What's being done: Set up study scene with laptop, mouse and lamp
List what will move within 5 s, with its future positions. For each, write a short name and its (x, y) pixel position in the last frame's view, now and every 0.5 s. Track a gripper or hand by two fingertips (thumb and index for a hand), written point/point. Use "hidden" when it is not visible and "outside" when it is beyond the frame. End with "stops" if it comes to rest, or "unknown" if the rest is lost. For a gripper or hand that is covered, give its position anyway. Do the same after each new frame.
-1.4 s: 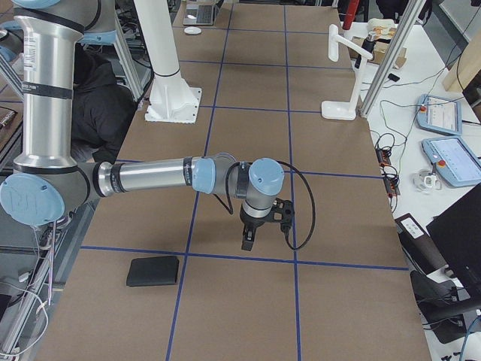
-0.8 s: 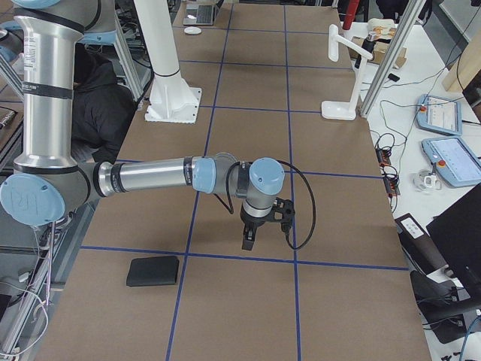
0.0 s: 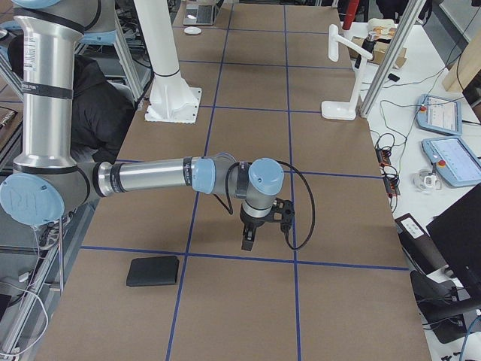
green-handled reacher stick: (60, 222) (64, 214) (68, 207) (71, 200) (73, 195) (75, 193) (76, 192) (76, 194) (75, 198) stops
robot's right gripper: (249, 220)/(246, 245) (251, 219)/(247, 244) (252, 216)/(249, 241) (253, 213)/(250, 239) (254, 211)/(252, 236) (254, 207)/(251, 233) (253, 205)/(250, 231) (251, 201)/(249, 226) (250, 197)/(246, 223) stops

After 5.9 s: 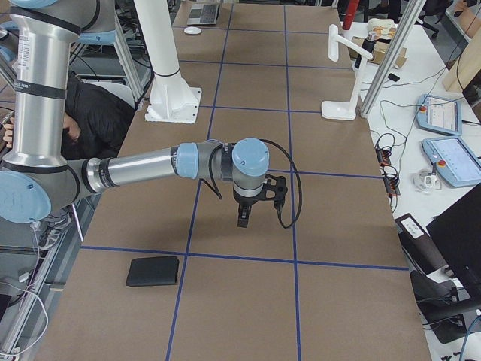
open grey laptop: (205, 11) (217, 8) (228, 5) (239, 5) (248, 18) (257, 31) (258, 46) (256, 63) (253, 68) (251, 72) (249, 76)
hand on the left: (12, 120)/(4, 126) (11, 123)/(3, 127) (11, 126)/(2, 128) (11, 129)/(1, 129) outside outside outside outside outside outside outside
robot's left gripper: outside outside outside outside outside outside (275, 4)/(276, 4) (275, 21)/(276, 21) (268, 31)/(269, 32) (264, 37)/(265, 37) (268, 43)/(269, 43)
robot's right gripper: (247, 195)/(244, 221) (248, 195)/(244, 221) (248, 194)/(245, 219) (249, 195)/(246, 221) (248, 200)/(244, 226) (244, 206)/(240, 231) (247, 204)/(243, 229) stops

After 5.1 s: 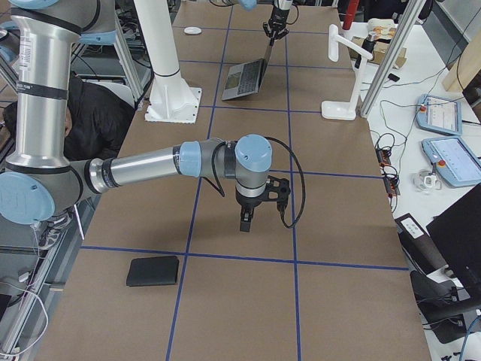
open grey laptop: (249, 77) (254, 79) (259, 81) (261, 81) stops
robot's left gripper: (270, 45)/(271, 45) (277, 53)/(278, 53) (280, 57)/(281, 57) (283, 59)/(284, 59) (283, 59)/(285, 59) (279, 56)/(292, 58) (284, 48)/(300, 49) (282, 33)/(297, 36) (278, 23)/(289, 29) (275, 17)/(283, 25) (276, 17)/(284, 24)
robot's right gripper: (249, 202)/(246, 227) (250, 202)/(247, 227) (250, 203)/(247, 228) (250, 203)/(247, 228) (250, 202)/(247, 228) (251, 202)/(247, 227) (252, 201)/(248, 226) (252, 200)/(248, 225) (241, 206)/(242, 232) (217, 220)/(225, 246) (201, 226)/(212, 249)

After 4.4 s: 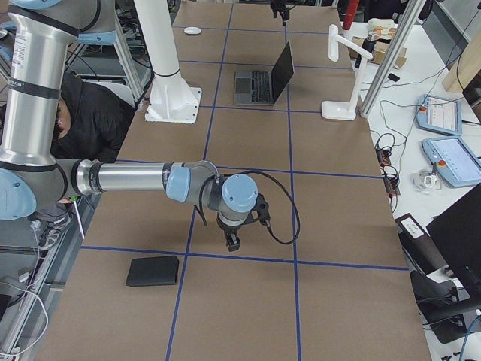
black mouse pad: (153, 271) (153, 271) (153, 271) (153, 271) (153, 271) (153, 271) (153, 271) (153, 271) (153, 271) (154, 268) (158, 256)
robot's left gripper: (275, 18)/(283, 25) (276, 17)/(283, 24) (274, 17)/(279, 25) (268, 14)/(269, 22) (265, 13)/(264, 21) stops
robot's right gripper: (222, 217)/(229, 243) (203, 225)/(214, 249) (196, 230)/(208, 252) (189, 239)/(202, 261) (181, 248)/(193, 269) (175, 250)/(186, 271) (172, 251)/(183, 272) (170, 252)/(180, 273) (168, 254)/(177, 274) (167, 259)/(172, 271) (166, 266)/(166, 266)

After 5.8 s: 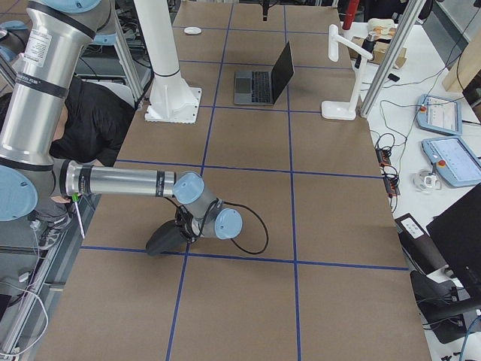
black mouse pad: (166, 238) (184, 213) (201, 188) (219, 163) (228, 151) (237, 140) (245, 129) (247, 126) (246, 126) stops
green-handled reacher stick: (77, 206) (77, 206) (78, 206) (78, 206) (76, 207) (75, 208) (73, 209) (63, 224) (52, 243) (55, 235) (65, 214)
robot's left gripper: (265, 12)/(264, 20) (265, 12)/(264, 20) (265, 12)/(264, 20) (264, 13)/(263, 21) (256, 14)/(254, 22) (253, 15)/(251, 23) stops
robot's right gripper: (176, 223)/(176, 223) (189, 199)/(189, 199) (207, 179)/(207, 180) (224, 148)/(224, 149) (234, 120)/(234, 120) (240, 111)/(240, 112) (249, 112)/(249, 112) (252, 116)/(251, 116) (251, 113)/(251, 113) (256, 110)/(255, 110) (261, 109)/(261, 110)

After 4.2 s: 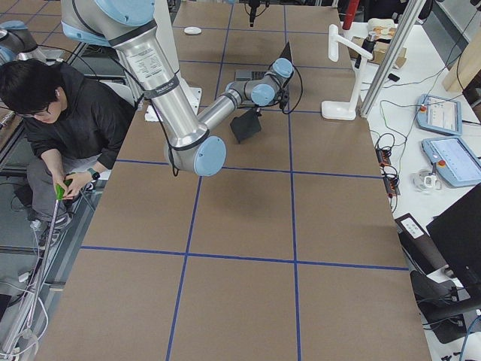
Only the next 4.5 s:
green-handled reacher stick: (47, 252) (63, 219) (66, 214) (66, 214) (68, 212) (71, 208) (74, 204) (76, 201) (78, 199) (81, 196)
hand on the left: (67, 189)/(61, 196) (66, 189)/(60, 196) (66, 190)/(60, 196) (66, 190)/(60, 196) (69, 189)/(62, 196) (72, 188)/(65, 195) (75, 186)/(68, 193) (77, 184)/(70, 192) stops
hand on the right: (66, 179)/(64, 196) (69, 184)/(71, 198) (70, 185)/(71, 197) (69, 185)/(69, 196) (71, 184)/(70, 195) (73, 181)/(73, 193) (74, 177)/(75, 188) (76, 174)/(76, 184) (78, 173)/(78, 185) (80, 173)/(81, 185)
robot's right gripper: (253, 111)/(253, 111) (258, 109)/(258, 109) (263, 112)/(263, 112) (264, 116)/(264, 116) (263, 117)/(263, 118) (261, 116)/(262, 116) (260, 116)/(260, 116) stops

